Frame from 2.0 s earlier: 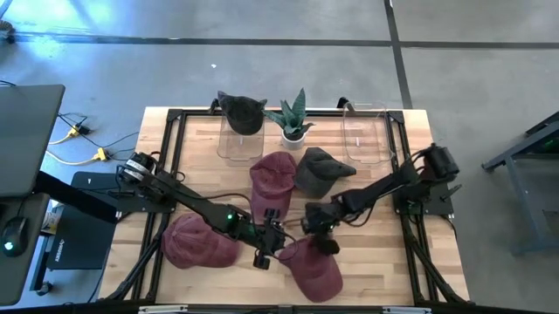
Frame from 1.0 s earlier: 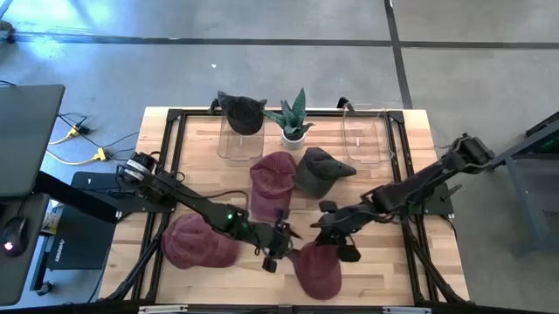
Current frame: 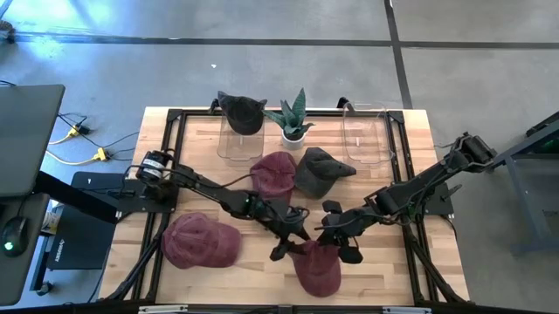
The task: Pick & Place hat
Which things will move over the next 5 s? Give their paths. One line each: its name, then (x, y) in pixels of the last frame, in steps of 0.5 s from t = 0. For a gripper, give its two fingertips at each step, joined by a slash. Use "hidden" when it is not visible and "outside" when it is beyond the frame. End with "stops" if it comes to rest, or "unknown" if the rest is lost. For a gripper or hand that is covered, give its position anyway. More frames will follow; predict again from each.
robot's left gripper: (311, 245)/(307, 256) (309, 260)/(306, 265) (304, 266)/(303, 267) (304, 266)/(304, 266) (306, 262)/(306, 262) (301, 267)/(301, 267) (309, 257)/(309, 258) (308, 259)/(306, 261) (313, 257)/(306, 266) (303, 269)/(293, 276) (307, 266)/(306, 266)
robot's right gripper: (319, 245)/(319, 243) (320, 253)/(319, 250) (330, 245)/(326, 233) (341, 263)/(330, 251) (348, 274)/(335, 262) (352, 277)/(337, 266) (347, 277)/(333, 265) (332, 264)/(331, 263) (331, 263)/(331, 262) (336, 268)/(335, 268) (332, 264)/(326, 256)

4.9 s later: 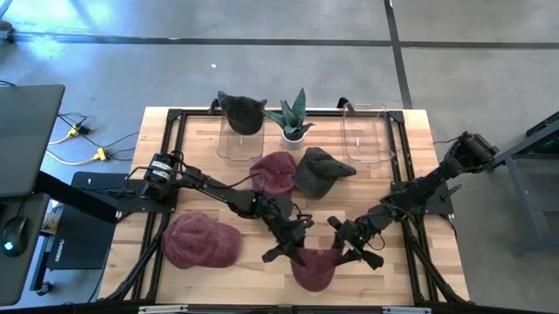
maroon cap: (315, 267) (314, 266) (314, 266) (312, 263) (316, 233) (337, 173) (363, 127) (366, 122) stops
robot's left gripper: (307, 265)/(305, 268) (307, 266)/(307, 266) (308, 265)/(308, 265) (309, 264)/(308, 265) (296, 236)/(291, 241) (279, 197)/(278, 204) (278, 213)/(276, 221) (278, 215)/(276, 222) (279, 214)/(276, 222) (280, 203)/(279, 211) (280, 203)/(279, 211)
robot's right gripper: (334, 266)/(328, 259) (323, 260)/(317, 249) (324, 261)/(318, 251) (322, 255)/(321, 254) (331, 230)/(330, 229) (351, 161)/(351, 160) (370, 114)/(370, 112) (369, 102)/(370, 101) (364, 102)/(364, 100) (366, 101)/(366, 97) (370, 95)/(375, 82)

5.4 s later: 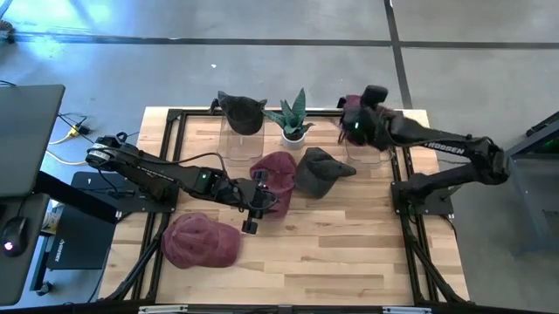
dark grey cap: (320, 172) (320, 172) (320, 172) (320, 172) (320, 172) (318, 175) (314, 185) (313, 196) (311, 200) (309, 204) (306, 208)
maroon cap: (273, 184) (273, 184) (273, 184) (273, 184) (273, 184) (270, 190) (264, 201) (264, 204) (262, 205) stops
robot's left gripper: (280, 203)/(278, 211) (268, 207)/(267, 214) (243, 222)/(243, 229) (250, 231)/(251, 238) (252, 232)/(253, 239) (253, 233)/(254, 240) (256, 234)/(256, 242) (271, 223)/(271, 231) (294, 198)/(291, 204) (306, 182)/(302, 196) (306, 211)/(293, 220)
robot's right gripper: (355, 109)/(360, 97) (320, 187)/(323, 174) (307, 227)/(309, 214) (303, 207)/(308, 197) (305, 190)/(309, 180) (309, 182)/(310, 179) (308, 203)/(308, 203) (312, 226)/(312, 226) (309, 231)/(308, 231) (305, 234)/(305, 235) (305, 235)/(305, 235)

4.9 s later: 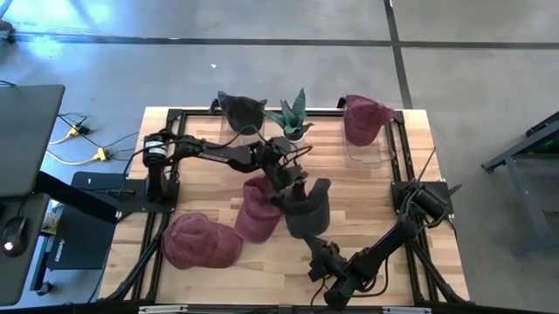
dark grey cap: (307, 208) (306, 212) (305, 214) (300, 213) (296, 213) (293, 212) (293, 208) (292, 204) (292, 200) (291, 201) (290, 208)
robot's left gripper: (307, 208)/(293, 217) (299, 224)/(286, 230) (293, 228)/(286, 231) (285, 242)/(285, 243) (284, 240)/(284, 240) (281, 238)/(281, 238) (281, 234)/(281, 234) (280, 222)/(280, 222) (281, 217)/(281, 217) (276, 236)/(276, 236) (277, 238)/(277, 238)
robot's right gripper: (305, 235)/(305, 235) (305, 235)/(305, 235) (306, 237)/(306, 238) (306, 238)/(305, 238) (297, 240)/(296, 238) (296, 244)/(295, 235) (298, 231)/(298, 230) (308, 236)/(308, 236) (306, 219)/(306, 219) (311, 183)/(314, 173) (304, 195)/(303, 185)

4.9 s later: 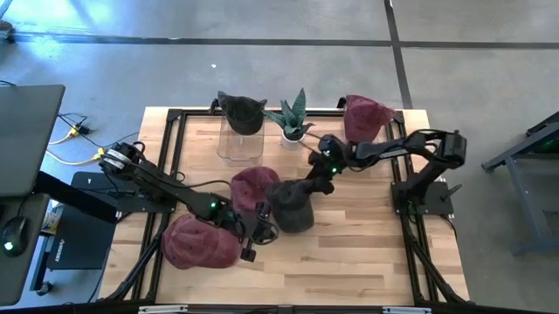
dark grey cap: (291, 204) (293, 209) (298, 201) (295, 202) (295, 209) (294, 215) (301, 215) (279, 253) (302, 183) (300, 222) (301, 223)
robot's left gripper: (277, 238)/(277, 238) (271, 234)/(271, 234) (268, 208)/(268, 208) (291, 209)/(290, 217) (300, 212)/(294, 226) (295, 226)/(294, 227) (294, 223)/(294, 223) (284, 244)/(284, 244) (303, 201)/(303, 201) (297, 244)/(297, 244) (292, 255)/(284, 263)
robot's right gripper: (304, 192)/(305, 181) (306, 201)/(305, 200) (318, 188)/(318, 187) (312, 211)/(313, 210) (312, 214)/(312, 213) (311, 218)/(311, 216) (331, 256)/(325, 236) (342, 271)/(332, 250) (340, 266)/(331, 245) (332, 259)/(326, 239) (318, 253)/(316, 234)

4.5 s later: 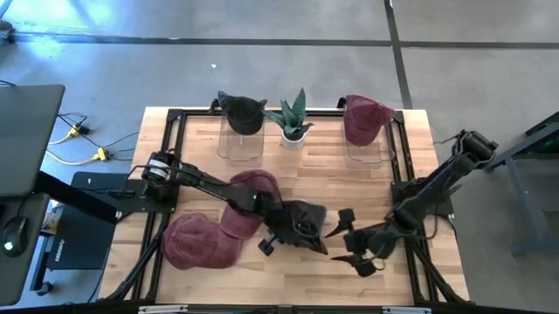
robot's left gripper: (297, 244)/(297, 244) (292, 255)/(284, 263) (285, 239)/(281, 247) (273, 249)/(270, 253) (301, 246)/(296, 251) (293, 238)/(286, 250) (281, 248)/(277, 254) (293, 251)/(289, 257) (281, 250)/(279, 252) (281, 239)/(281, 239) (289, 234)/(289, 234)
robot's right gripper: (332, 259)/(326, 239) (318, 253)/(316, 234) (304, 262)/(302, 252) (322, 240)/(322, 238) (325, 244)/(325, 244) (325, 243)/(325, 243) (330, 239)/(330, 239) (326, 238)/(326, 238) (321, 240)/(320, 238) (316, 253)/(313, 244) (311, 247)/(309, 234)

